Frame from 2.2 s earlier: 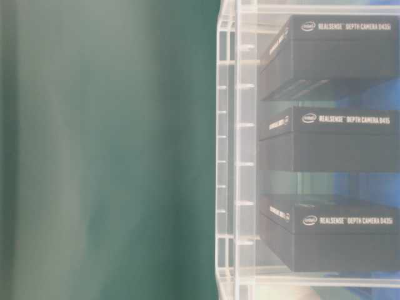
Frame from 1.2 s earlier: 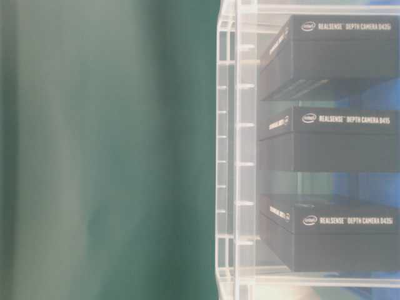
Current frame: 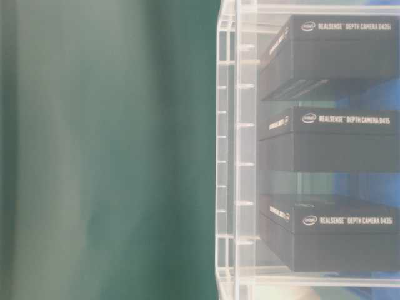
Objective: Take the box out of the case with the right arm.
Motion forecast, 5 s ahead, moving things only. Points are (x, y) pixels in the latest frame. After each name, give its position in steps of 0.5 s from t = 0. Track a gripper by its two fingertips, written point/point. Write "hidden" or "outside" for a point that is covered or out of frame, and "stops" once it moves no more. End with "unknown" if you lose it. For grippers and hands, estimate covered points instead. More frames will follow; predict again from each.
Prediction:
robot's right gripper: outside outside outside outside outside outside outside outside (172, 87)/(177, 21) (176, 178)/(184, 112) (175, 179)/(183, 112)

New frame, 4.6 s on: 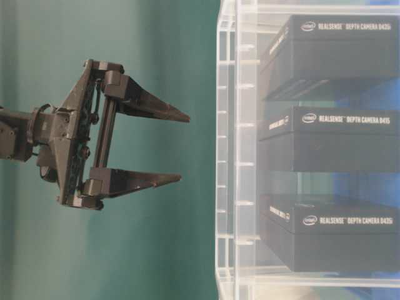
black RealSense D415 box: (327, 139) (327, 139) (327, 139) (327, 139) (327, 139) (327, 139) (327, 140) (327, 140) (328, 141) (326, 140) (285, 134)
robot's right gripper: (174, 182)/(183, 115) (175, 179)/(183, 112) (175, 179)/(183, 112) (175, 179)/(183, 112) (180, 180)/(187, 113) (206, 184)/(211, 117) (264, 181)/(268, 113) (287, 184)/(290, 115) (291, 189)/(296, 116) (291, 177)/(294, 122) (252, 168)/(252, 114)

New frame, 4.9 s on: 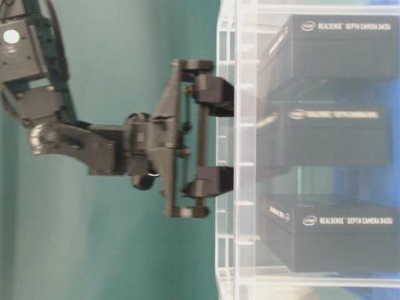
black RealSense D415 box: (319, 135) (160, 128) (88, 119) (88, 119) (88, 119) (88, 119) (87, 119) (87, 119) (75, 101) (56, 73) (151, 72)
robot's right gripper: (276, 170)/(276, 115) (141, 160)/(142, 107) (70, 149)/(74, 95) (70, 148)/(73, 94) (70, 148)/(73, 94) (70, 148)/(73, 94) (70, 148)/(73, 94) (70, 148)/(73, 94) (53, 152)/(57, 91) outside/(6, 46) outside

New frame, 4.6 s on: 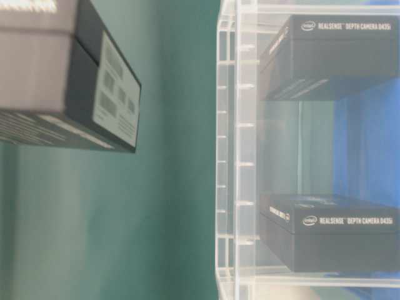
black RealSense D415 box: (53, 69) (171, 72) (288, 76) (373, 89) (397, 103) (398, 110) (399, 119) stops
robot's right gripper: outside outside (146, 163)/(149, 56) (378, 154)/(384, 42) outside outside outside (224, 141)/(230, 6) (224, 58)/outside outside outside

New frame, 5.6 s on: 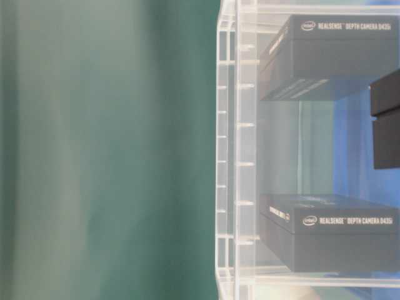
robot's right gripper: outside outside outside (185, 10)/outside (185, 173)/(195, 105) (203, 268)/(219, 196) (216, 272)/(231, 199) (216, 270)/(231, 196) (217, 266)/(231, 192) stops

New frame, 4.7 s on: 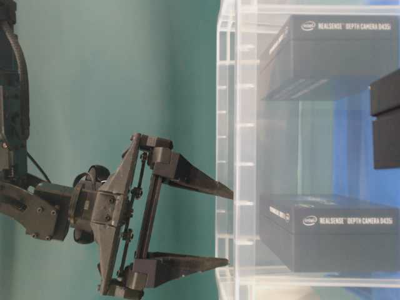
black RealSense D435i box: (327, 232) (327, 232) (327, 232) (327, 232) (327, 233) (327, 234) (328, 234) (313, 224) (227, 223) (142, 223) (136, 225)
robot's right gripper: (217, 266)/(231, 192) (217, 266)/(230, 192) (218, 268)/(232, 195) (243, 263)/(252, 190) (287, 266)/(296, 192) (293, 268)/(304, 195) (296, 260)/(305, 204) (294, 252)/(301, 197) (191, 244)/(200, 190) (105, 239)/(119, 186) (103, 240)/(117, 187)

